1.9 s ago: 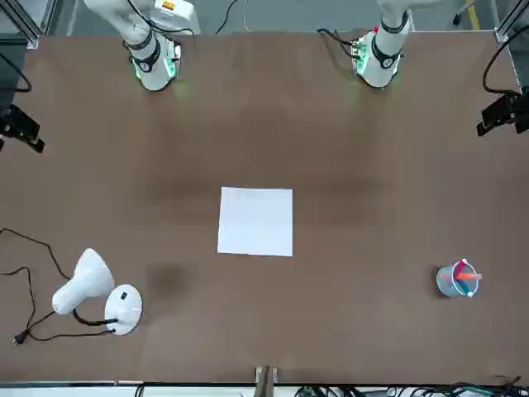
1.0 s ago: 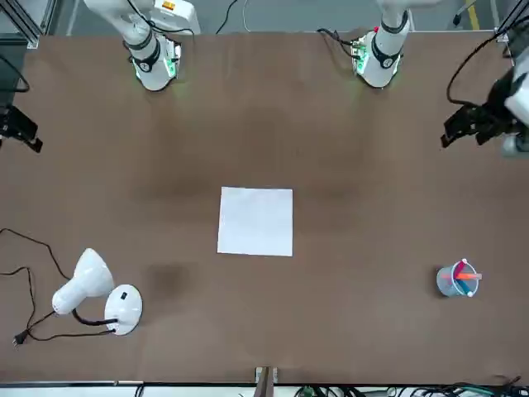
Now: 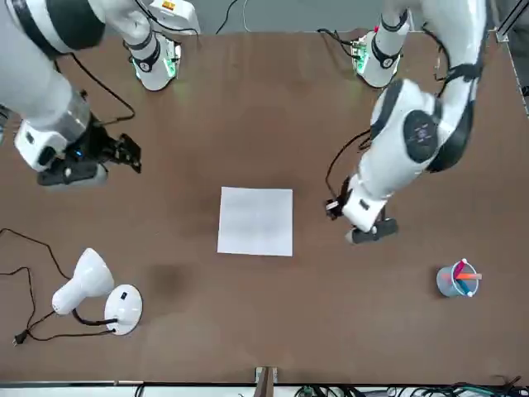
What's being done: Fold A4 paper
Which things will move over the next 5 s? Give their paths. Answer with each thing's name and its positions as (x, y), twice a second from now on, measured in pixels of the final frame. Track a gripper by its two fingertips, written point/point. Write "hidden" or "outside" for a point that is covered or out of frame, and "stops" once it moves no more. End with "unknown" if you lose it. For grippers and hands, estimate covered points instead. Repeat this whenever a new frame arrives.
left gripper: (139, 173)/(140, 164) (169, 200)/(170, 192) (180, 208)/(182, 197) (191, 215)/(193, 202) (197, 219)/(199, 205) (199, 220)/(201, 207) (204, 221)/(207, 210) (212, 224)/(214, 215) (216, 222)/(217, 214) (220, 222)/(221, 216) (221, 221)/(222, 215)
right gripper: (333, 220)/(329, 214) (293, 237)/(291, 232) (287, 239)/(284, 235) (280, 242)/(278, 238) (277, 243)/(275, 239) stops

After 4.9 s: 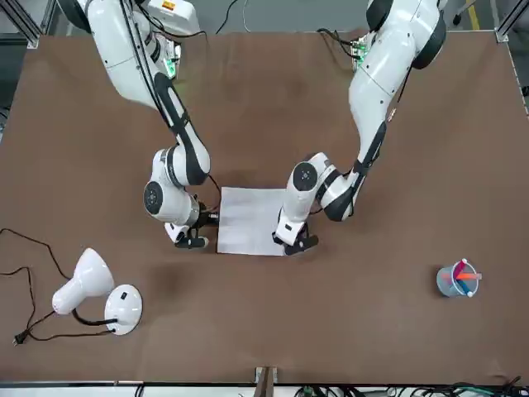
left gripper: (221, 222)/(222, 215) (221, 219)/(222, 214) (222, 218)/(222, 215) (223, 216)/(223, 214) (224, 215)/(224, 213) (224, 214)/(224, 212) (225, 214)/(225, 211) (227, 215)/(227, 212) (229, 214)/(229, 212) (233, 215)/(233, 212) (238, 214)/(238, 212)

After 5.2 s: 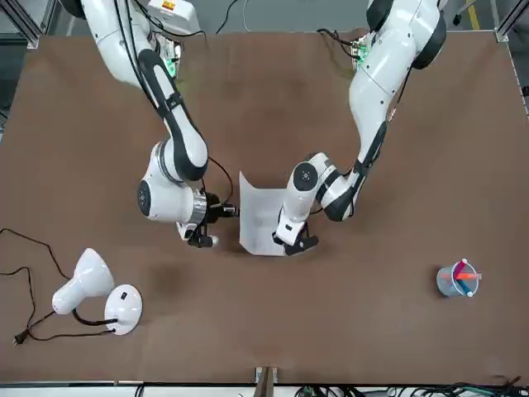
left gripper: (240, 213)/(240, 211) (244, 213)/(244, 211) (250, 215)/(250, 212) (255, 217)/(255, 215) (259, 219)/(259, 216) (260, 220)/(260, 217) (263, 219)/(263, 215) (263, 218)/(263, 214) (265, 217)/(265, 212) (266, 216)/(266, 210) (270, 206)/(270, 200)
right gripper: (276, 242)/(274, 238) (276, 242)/(274, 238) (276, 242)/(274, 238) (276, 242)/(274, 238) (276, 242)/(274, 238) (277, 242)/(275, 238) (283, 242)/(281, 238) (293, 243)/(291, 239) (301, 246)/(298, 242) (310, 252)/(307, 246) (331, 265)/(327, 259)

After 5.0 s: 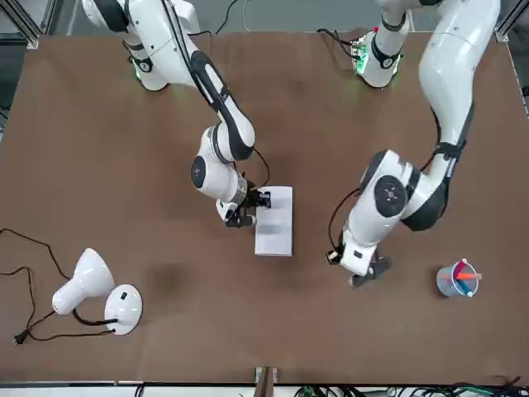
left gripper: (270, 206)/(270, 200) (262, 200)/(262, 195) (263, 201)/(263, 196) (264, 202)/(265, 197) (264, 206)/(265, 201) (263, 214)/(263, 209) (264, 221)/(264, 216) (263, 231)/(263, 226) (261, 239)/(261, 234) (261, 245)/(261, 240) (259, 248)/(259, 243)
right gripper: (331, 265)/(327, 259) (346, 278)/(342, 271) (352, 280)/(348, 273) (358, 282)/(354, 274) (374, 280)/(370, 271) (406, 269)/(403, 261) (439, 240)/(436, 231) (449, 206)/(447, 196) (448, 186)/(446, 176) (447, 185)/(445, 175) (452, 184)/(450, 174)

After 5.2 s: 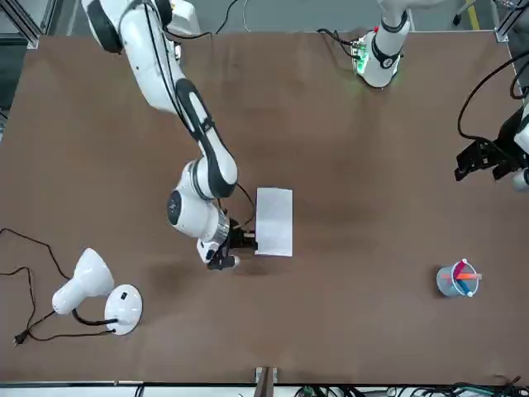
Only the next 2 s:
left gripper: (257, 249)/(257, 244) (215, 211)/(215, 205) (161, 176)/(161, 170) (90, 154)/(92, 146) (50, 146)/(52, 137)
right gripper: (457, 181)/(455, 171) (453, 178)/(452, 168) (451, 176)/(449, 166) stops

